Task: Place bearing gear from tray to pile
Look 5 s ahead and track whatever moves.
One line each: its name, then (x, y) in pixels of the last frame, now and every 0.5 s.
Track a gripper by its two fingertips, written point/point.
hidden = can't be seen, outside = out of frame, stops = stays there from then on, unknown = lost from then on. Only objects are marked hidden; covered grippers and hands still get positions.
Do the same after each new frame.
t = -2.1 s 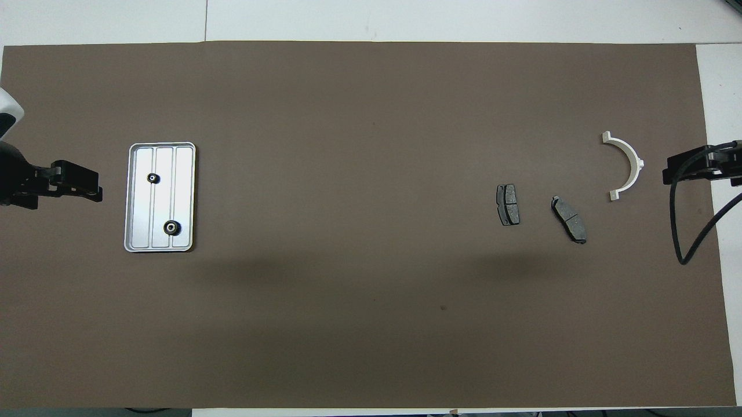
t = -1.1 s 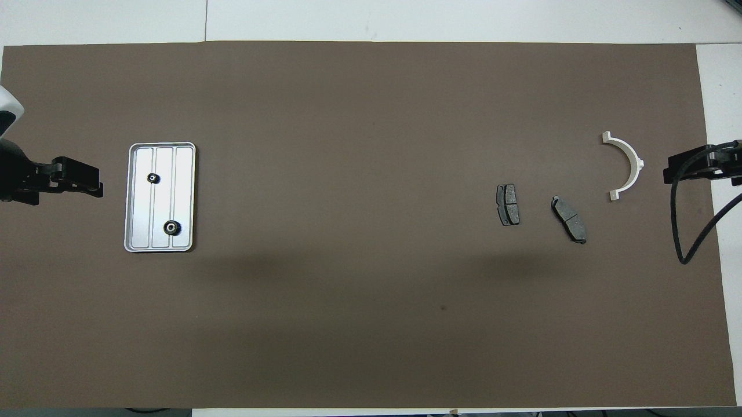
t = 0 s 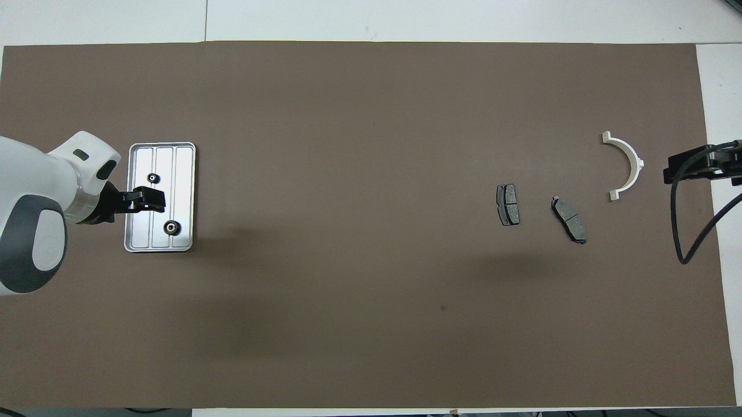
robot's left gripper: (157, 205)/(110, 214) (168, 213)/(124, 224) (181, 216)/(140, 226) (182, 219)/(148, 227) (181, 221)/(151, 228) (182, 221)/(152, 229) (181, 224)/(156, 230) (177, 224)/(163, 228) (182, 199)/(167, 203) (264, 191)/(249, 198) (352, 191)/(339, 199)

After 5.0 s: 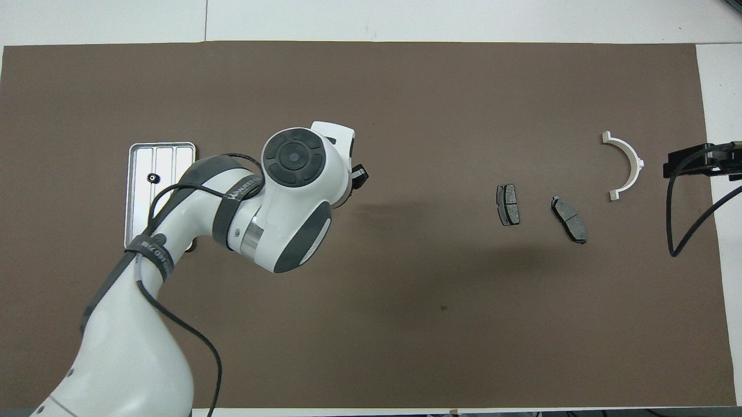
robot's left gripper: (355, 191)/(341, 199) (378, 200)/(366, 209) (390, 203)/(378, 212) (393, 208)/(381, 217) (394, 207)/(380, 218) (381, 187)/(349, 212) (312, 177)/(273, 198) (226, 180)/(182, 193) (179, 184)/(144, 188) (152, 181)/(121, 182) (156, 179)/(130, 183)
robot's right gripper: (733, 173)/(671, 170) (736, 173)/(674, 170) (733, 174)/(672, 172) (731, 174)/(671, 171) (724, 168)/(664, 166) (721, 163)/(662, 161) (662, 120)/(608, 121) (505, 135)/(456, 126) (425, 179)/(380, 169) (411, 199)/(368, 192) (411, 210)/(371, 205)

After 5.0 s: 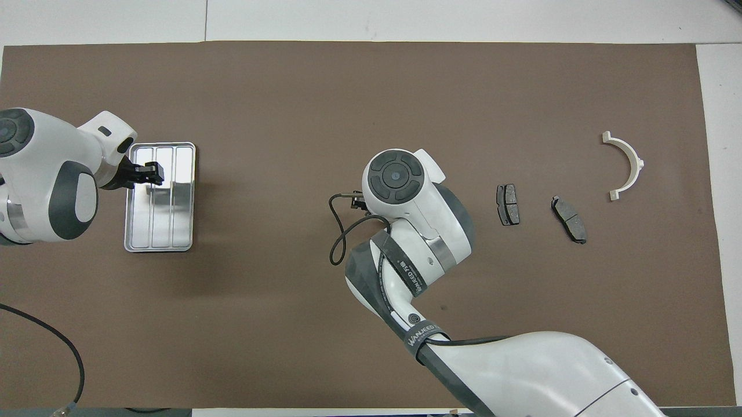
robot's left gripper: (157, 179)/(130, 183) (160, 179)/(135, 182) (162, 177)/(137, 181) (163, 177)/(141, 180) (156, 177)/(146, 178) (161, 166)/(150, 168) (265, 173)/(255, 178) (337, 198)/(328, 204) (361, 205)/(352, 210) stops
robot's right gripper: (412, 210)/(371, 205) (408, 212)/(367, 208) (407, 212)/(367, 208) (405, 214)/(369, 210) (391, 211)/(377, 210) (438, 156)/(421, 154) (591, 107)/(574, 109) (601, 128)/(586, 131) (589, 141)/(575, 144) (584, 149)/(570, 152) (583, 152)/(568, 155)

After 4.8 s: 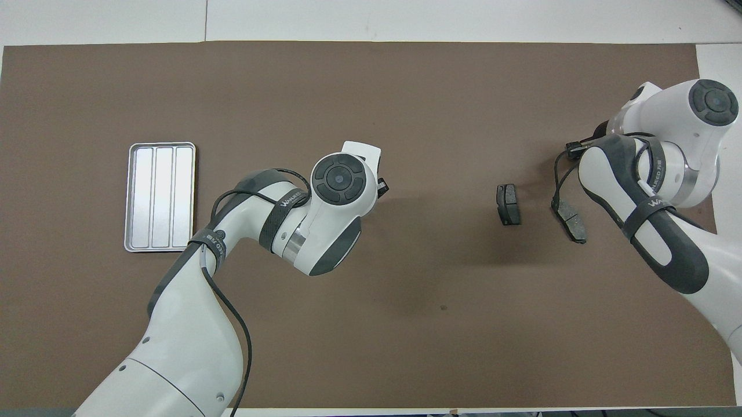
robot's left gripper: (363, 201)/(355, 206) (365, 200)/(353, 208) (357, 183)/(323, 206) (257, 164)/(212, 190) (129, 192)/(69, 215) (88, 223)/(23, 241) (91, 209)/(29, 223) (90, 204)/(27, 216) stops
robot's right gripper: (583, 151)/(569, 154) (588, 151)/(563, 156) (591, 143)/(551, 148) (540, 145)/(495, 147) (483, 160)/(435, 161) (519, 133)/(469, 134) (457, 158)/(408, 155) (396, 183)/(351, 182) (386, 197)/(345, 196) (381, 205)/(341, 205) (382, 208)/(342, 208)

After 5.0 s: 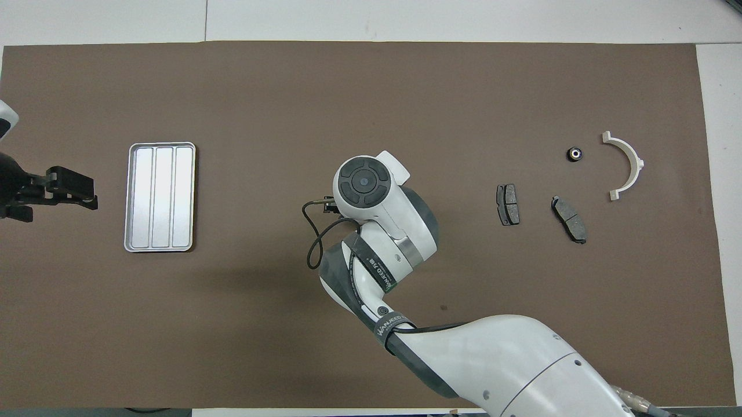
robot's right gripper: (382, 208)/(342, 208) (381, 208)/(342, 207) (380, 208)/(344, 208) (374, 208)/(350, 208) (366, 207)/(355, 207) (431, 162)/(419, 163) (541, 129)/(530, 132) (560, 139)/(550, 141) (552, 154)/(541, 157) (549, 162)/(539, 164) (549, 164)/(539, 166)

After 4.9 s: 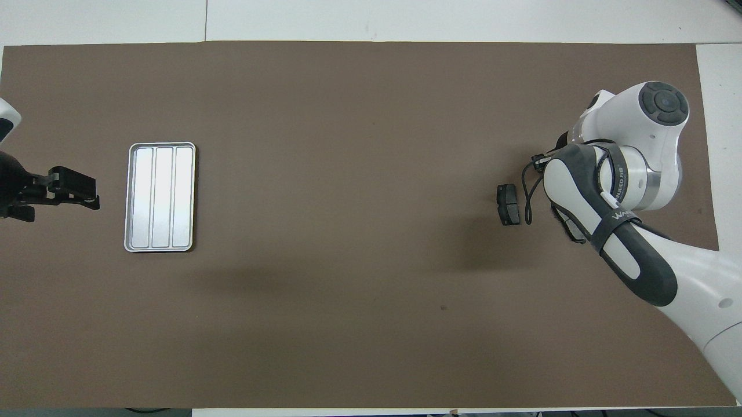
robot's right gripper: (549, 164)/(539, 166) (549, 164)/(539, 166) (569, 147)/(534, 155) (596, 131)/(555, 139) (627, 130)/(580, 140) (676, 159)/(617, 167) (697, 165)/(634, 173) (716, 170)/(650, 178) (714, 177)/(650, 183) stops

